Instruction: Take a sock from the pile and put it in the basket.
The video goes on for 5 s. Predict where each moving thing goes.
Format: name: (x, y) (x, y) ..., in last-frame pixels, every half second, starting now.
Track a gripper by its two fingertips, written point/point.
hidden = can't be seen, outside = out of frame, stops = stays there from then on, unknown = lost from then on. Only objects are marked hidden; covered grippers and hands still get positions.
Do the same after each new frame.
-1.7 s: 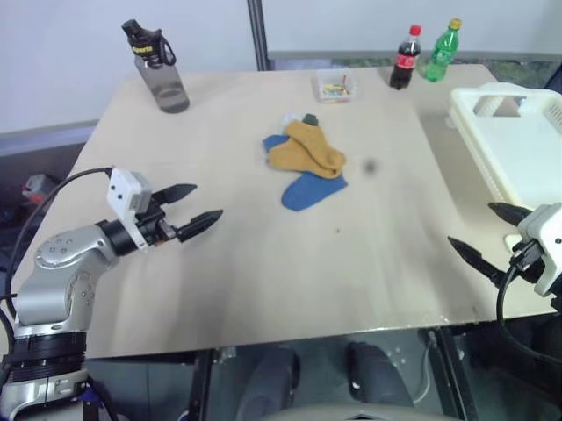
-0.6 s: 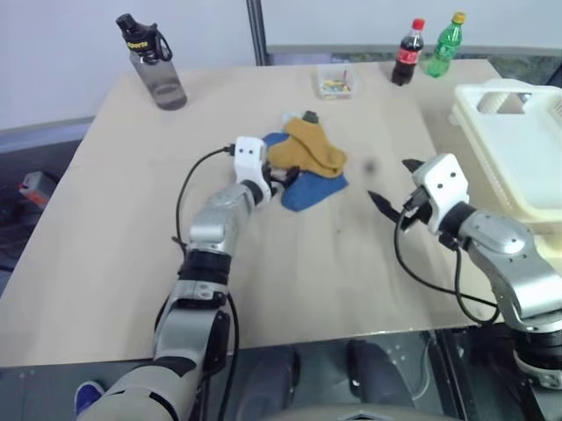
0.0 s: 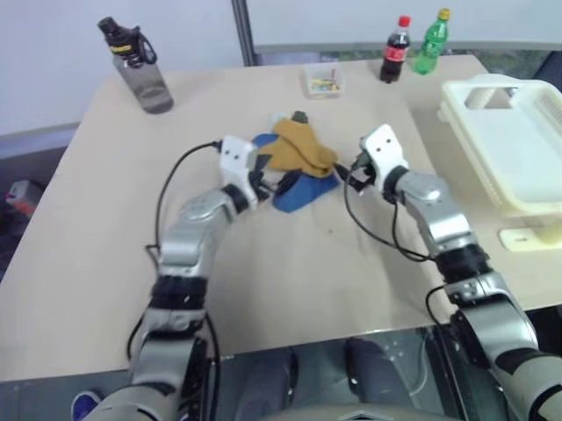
mustard yellow sock: (306, 144) (305, 145) (303, 147) (313, 182) (337, 252) (345, 252) (326, 248) (285, 235) (285, 230) (313, 243) (322, 244)
mustard yellow sock: (297, 157) (294, 157) (292, 158) (293, 158) (300, 157) (308, 158) stops
left gripper: (271, 155)/(301, 171) (260, 163)/(290, 182) (249, 171)/(278, 194) (242, 186)/(268, 210) (249, 207)/(271, 231) (289, 220)/(308, 242) (287, 225)/(295, 235) (268, 224)/(271, 227) (289, 216)/(294, 223) (295, 215)/(302, 228) (283, 237)/(286, 241)
right gripper: (335, 164)/(362, 145) (322, 163)/(340, 149) (310, 161)/(319, 153) (321, 201)/(323, 197) (359, 284)/(363, 273) (372, 283)/(384, 244) (380, 275)/(399, 243) (380, 274)/(399, 242) (373, 261)/(395, 234) (360, 245)/(382, 226) (350, 241)/(355, 236)

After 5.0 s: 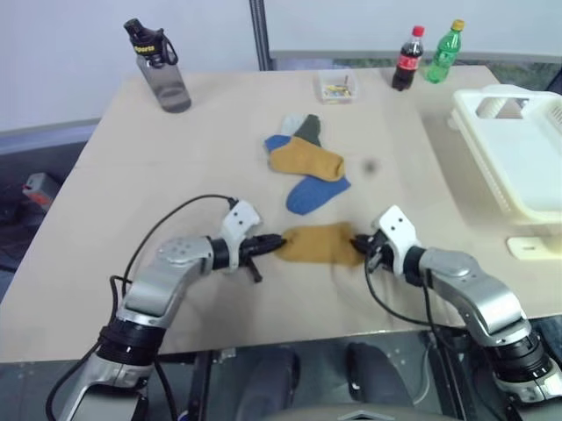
mustard yellow sock: (322, 244) (342, 247) (362, 251) stops
mustard yellow sock: (306, 160) (308, 159) (310, 159) (310, 158) (309, 157) (308, 158) (308, 159) (308, 160) (298, 166) (264, 210) (248, 239)
left gripper: (283, 237)/(286, 241) (277, 206)/(288, 211) (272, 175)/(290, 181) (277, 161)/(290, 164) (280, 157)/(287, 157) (276, 157)/(288, 158) (279, 159)/(286, 159) (278, 163)/(289, 164) (267, 168)/(271, 168) (230, 215)/(234, 216) (203, 237)/(216, 241)
right gripper: (350, 241)/(355, 236) (367, 227)/(377, 217) (383, 213)/(400, 198) (383, 207)/(402, 190) (382, 208)/(402, 190) (381, 208)/(400, 190) (380, 209)/(399, 191) (379, 212)/(396, 194) (378, 214)/(396, 196) (361, 227)/(377, 207) (341, 248)/(357, 215)

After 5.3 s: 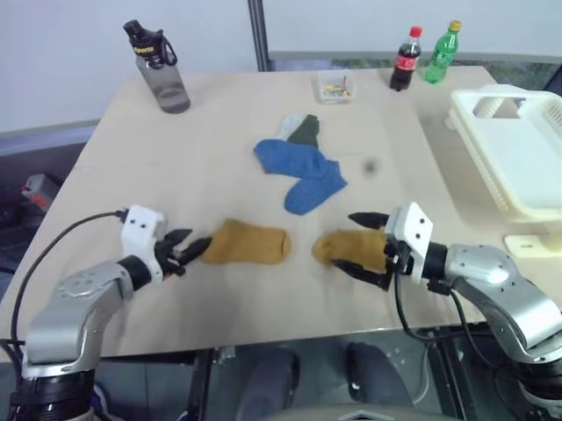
mustard yellow sock: (246, 243) (255, 239) (206, 194) (268, 232) (266, 232) (263, 233) (316, 234) (361, 241) (363, 244) (364, 246) (360, 241)
left gripper: (192, 231)/(212, 238) (225, 232)/(229, 233) (207, 186)/(211, 189) (282, 231)/(286, 234) (238, 204)/(250, 213) (241, 211)/(246, 214) (286, 218)/(290, 221) (327, 231)/(331, 235) (332, 237)/(335, 240) (334, 239)/(337, 242) (334, 227)/(338, 230)
right gripper: (331, 261)/(348, 216) (333, 254)/(351, 212) (331, 247)/(352, 205) (319, 239)/(345, 207) (289, 236)/(311, 216) (294, 222)/(298, 218) (349, 215)/(352, 212) (397, 226)/(401, 223) (400, 231)/(403, 228) (399, 231)/(402, 228) (391, 239)/(400, 229)

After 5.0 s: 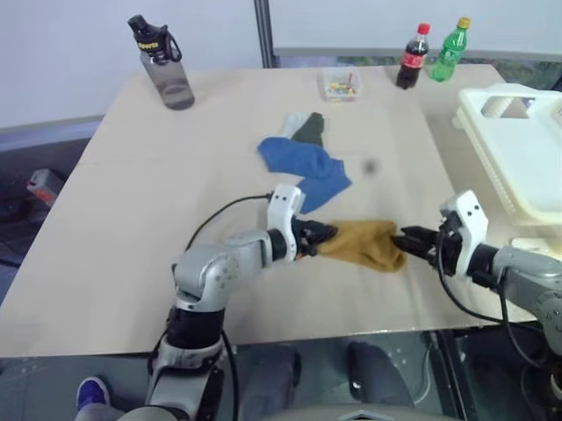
mustard yellow sock: (362, 247) (360, 246) (361, 246) (359, 245) (347, 239) (338, 235) (340, 236) (341, 236) (356, 246) (368, 249) (380, 251)
mustard yellow sock: (360, 241) (358, 242) (359, 242) (359, 239) (347, 234) (337, 232) (339, 233) (340, 233) (354, 242) (368, 247) (380, 249)
left gripper: (334, 227)/(338, 230) (314, 223)/(326, 231) (320, 225)/(327, 230) (322, 223)/(326, 225) (310, 216)/(314, 218) (298, 213)/(302, 215) (283, 212)/(286, 215) (296, 225)/(299, 227) (336, 222)/(339, 225) (381, 234)/(384, 236) (399, 250)/(402, 253)
right gripper: (391, 239)/(400, 229) (385, 246)/(396, 237) (391, 249)/(398, 244) (400, 249)/(403, 246) (387, 246)/(390, 243) (378, 242)/(383, 238) (383, 243)/(397, 232) (352, 234)/(356, 231) (357, 244)/(361, 240) (385, 252)/(388, 249) (400, 254)/(408, 249)

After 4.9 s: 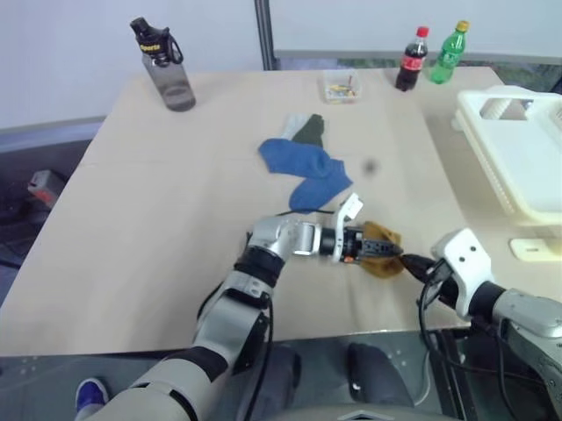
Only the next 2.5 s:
mustard yellow sock: (379, 251) (382, 252) (376, 251) (368, 249) (380, 217) (494, 139)
mustard yellow sock: (379, 249) (382, 251) (376, 249) (368, 248) (380, 216) (494, 138)
left gripper: (400, 249)/(403, 252) (394, 253)/(398, 256) (377, 253)/(379, 258) (334, 233)/(339, 245) (320, 220)/(329, 238) (337, 187)/(357, 214)
right gripper: (400, 258)/(403, 255) (401, 238)/(428, 225) (370, 246)/(400, 232) (366, 249)/(383, 243) (381, 218)/(387, 215) (496, 145)/(499, 140)

